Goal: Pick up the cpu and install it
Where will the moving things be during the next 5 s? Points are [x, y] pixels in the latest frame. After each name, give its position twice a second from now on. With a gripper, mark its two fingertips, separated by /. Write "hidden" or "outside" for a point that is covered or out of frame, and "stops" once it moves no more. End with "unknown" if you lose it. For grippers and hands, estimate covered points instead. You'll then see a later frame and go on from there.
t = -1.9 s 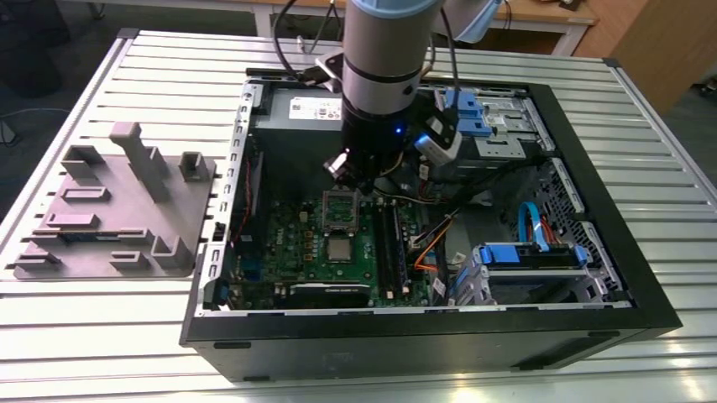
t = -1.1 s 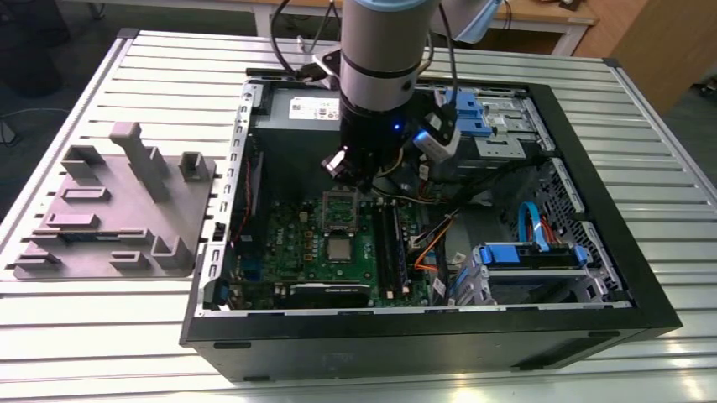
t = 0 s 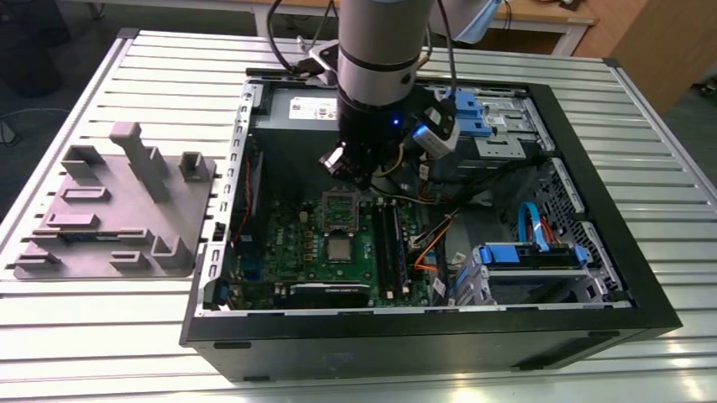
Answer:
metal CPU socket load plate: [341, 212] [341, 212] [341, 213] [341, 214] [341, 216] [341, 220] [340, 227] [340, 243] [339, 250] stops
gripper: [365, 189]/[365, 189] [364, 190]/[364, 191] [364, 193]/[364, 193] [364, 197]/[364, 197] [364, 202]/[364, 202] [365, 209]/[365, 209] [366, 217]/[366, 217] stops

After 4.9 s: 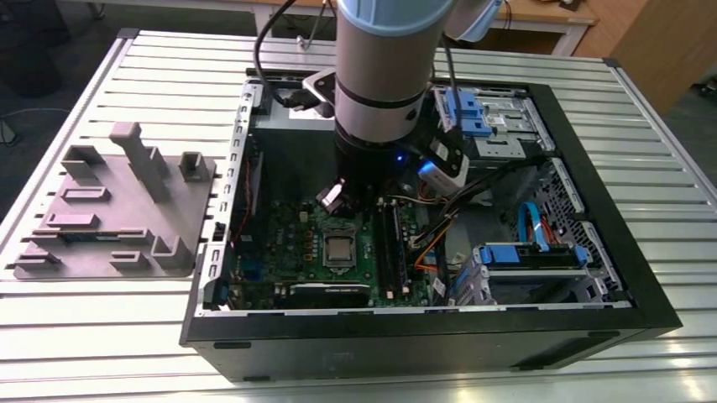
gripper: [365, 222]/[365, 222] [363, 225]/[362, 225] [360, 228]/[360, 228] [354, 229]/[354, 229] [350, 232]/[350, 233] [350, 234]/[350, 234] [350, 235]/[350, 235] [350, 235]/[350, 235] [350, 233]/[350, 233] [350, 227]/[350, 227] [351, 224]/[350, 224]

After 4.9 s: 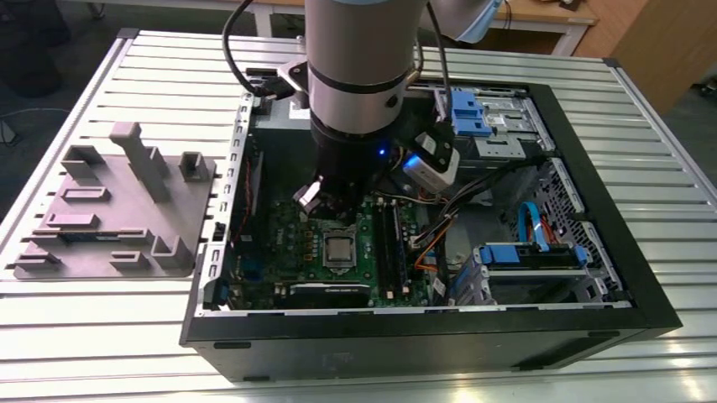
gripper: [350, 224]/[350, 224] [351, 222]/[351, 222] [353, 218]/[353, 218] [355, 214]/[355, 214] [357, 209]/[356, 209] [359, 208]/[359, 208] [363, 209]/[363, 209] [365, 211]/[365, 211] [365, 212]/[364, 212] stops

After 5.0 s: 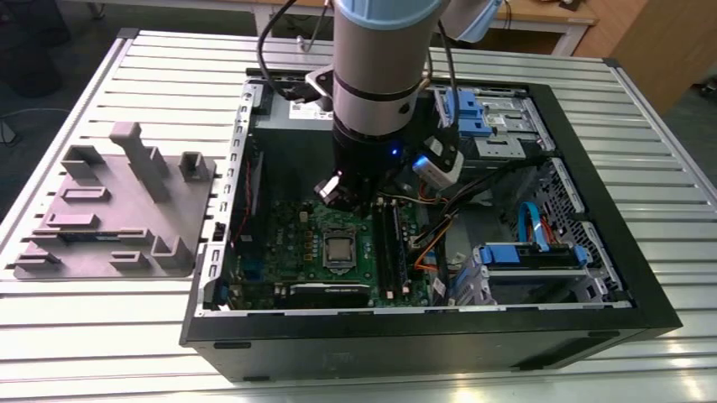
thin metal socket lever: [358, 218] [358, 219] [358, 220] [358, 222] [358, 225] [358, 227] [358, 229] [358, 232] [358, 235] stops
gripper: [364, 217]/[364, 217] [364, 218]/[364, 218] [364, 221]/[364, 221] [365, 225]/[365, 225] [365, 230]/[365, 230] [365, 235]/[365, 235] [365, 239]/[365, 239] [365, 243]/[365, 243] [365, 247]/[365, 247] [365, 250]/[365, 250] [365, 254]/[365, 254]

